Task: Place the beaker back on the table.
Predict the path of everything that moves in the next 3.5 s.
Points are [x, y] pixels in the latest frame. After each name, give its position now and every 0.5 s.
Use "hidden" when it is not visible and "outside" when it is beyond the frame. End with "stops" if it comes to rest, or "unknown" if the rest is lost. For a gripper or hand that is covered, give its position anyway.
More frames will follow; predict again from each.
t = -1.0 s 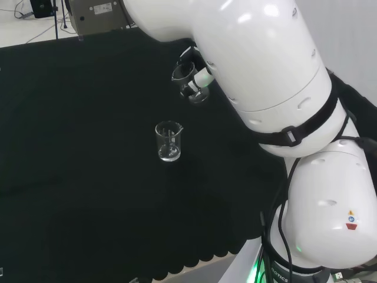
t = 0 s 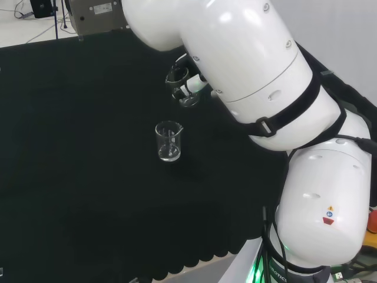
clear glass beaker: [183, 87] [178, 94] [175, 99] stops
robot's hand: [171, 86] [167, 92] [164, 97] [165, 96] [167, 105] [173, 97] [177, 84] [182, 64]

